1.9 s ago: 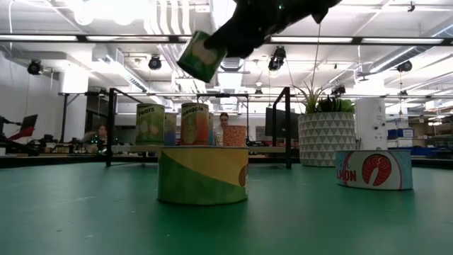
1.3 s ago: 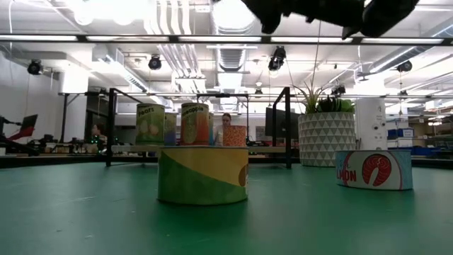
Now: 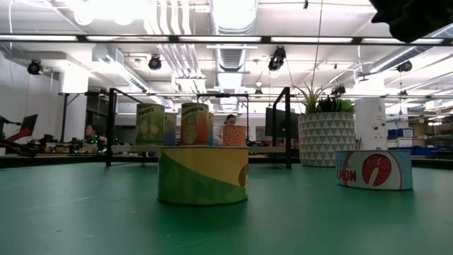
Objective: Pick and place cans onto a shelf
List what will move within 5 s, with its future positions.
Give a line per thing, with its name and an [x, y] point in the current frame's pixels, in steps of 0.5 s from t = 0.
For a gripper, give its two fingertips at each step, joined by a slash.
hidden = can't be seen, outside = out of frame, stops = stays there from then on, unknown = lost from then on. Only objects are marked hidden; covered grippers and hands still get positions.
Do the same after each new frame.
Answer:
green can with round fruit pictures: hidden hidden hidden hidden hidden hidden hidden [234, 113] [235, 122] [238, 126] [237, 132]
robot's left gripper: outside outside outside outside outside [215, 28]/[230, 24] [219, 90]/[233, 89] [228, 109]/[239, 112] [230, 113]/[237, 117] [237, 115]/[245, 118] [233, 123]/[241, 127]

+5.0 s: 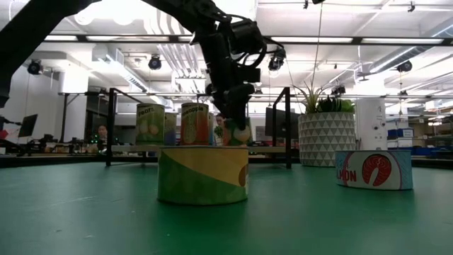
robot's left gripper: [233, 123]/[241, 127] [232, 123]/[242, 127] [233, 104]/[242, 106] [222, 82]/[229, 88] [209, 16]/[214, 9] [171, 11]/[176, 1] [158, 4]/[159, 4] [158, 7]/[159, 7] [158, 6]/[159, 5] stops
robot's right gripper: outside outside outside outside/[284, 2] [271, 9]/[270, 18] [248, 61]/[249, 61] [240, 112]/[240, 112] [235, 126]/[235, 126] [232, 125]/[232, 125] [228, 124]/[228, 124] [226, 123]/[226, 124]

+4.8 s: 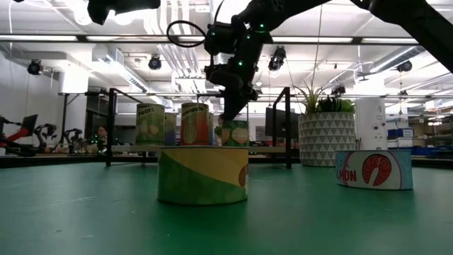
short yellow and green can: [203, 175] [203, 175] [203, 175] [203, 175] [203, 175] [201, 175] [203, 158] [217, 119] [232, 80] [245, 79] [258, 105]
robot's left gripper: [158, 3]/[159, 2] [158, 3]/[158, 2] [157, 1]/[158, 0] [157, 1]/outside outside outside outside stops
robot's right gripper: [227, 124]/[227, 124] [227, 119]/[227, 119] [223, 55]/[223, 55] outside/[220, 0] [248, 32]/[222, 66] [247, 155]/[219, 152] [223, 161]/[203, 165] [218, 133]/[203, 144] [234, 56]/[234, 62] [255, 86]/[257, 85] [261, 106]/[260, 102]

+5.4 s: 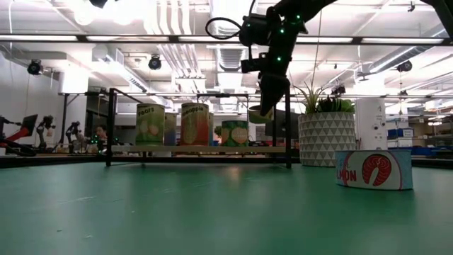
short yellow and green can: [261, 115] [261, 118] [263, 127] [265, 140] stops
salmon can: [374, 170] [374, 170] [374, 170] [374, 170] [374, 170] [374, 170] [374, 170] [374, 170] [359, 170] [341, 169] [320, 170]
robot's right gripper: [262, 115]/[261, 110] [264, 123]/[262, 117] [263, 124]/[262, 118] [263, 124]/[262, 118] [256, 103]/[257, 99] [254, 54]/[252, 57] [302, 42]/[297, 48] [384, 117]/[365, 125] outside/[418, 160] [404, 176]/[377, 168] [368, 179]/[344, 171]

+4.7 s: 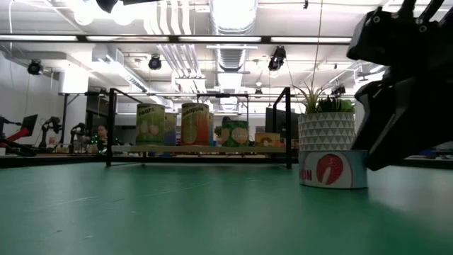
salmon can: [333, 169] [311, 170] [305, 170] [276, 117] [263, 74] [259, 80] [262, 98] [265, 115] [268, 130] [268, 133] [269, 137]
robot's right gripper: [379, 165]/[360, 160] [353, 191]/[330, 179] [311, 188]/[307, 182] [271, 128]/[282, 133] [262, 83]/[272, 86] [262, 87]/[262, 83] [271, 111]/[269, 106] [272, 135]/[267, 127] [273, 141]/[268, 130] [272, 140]/[268, 129] [266, 121]/[263, 113]

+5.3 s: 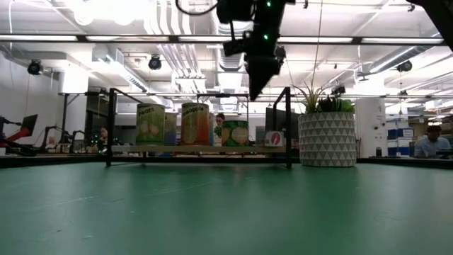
green can with round fruit pictures: [235, 134] [235, 134] [235, 134] [235, 134] [235, 134] [235, 134] [225, 133] [225, 133] [226, 133] [229, 133] [232, 133]
robot's left gripper: outside outside outside [250, 55]/[250, 55] [270, 107]/[270, 107] [268, 122]/[268, 122] [266, 129]/[266, 129] [265, 100]/[265, 100] [227, 111]/[227, 111] [234, 122]/[234, 122] [239, 94]/[239, 94]
robot's right gripper: [254, 103]/[253, 98] [251, 34]/[251, 34] outside outside [311, 10]/[311, 10] stops

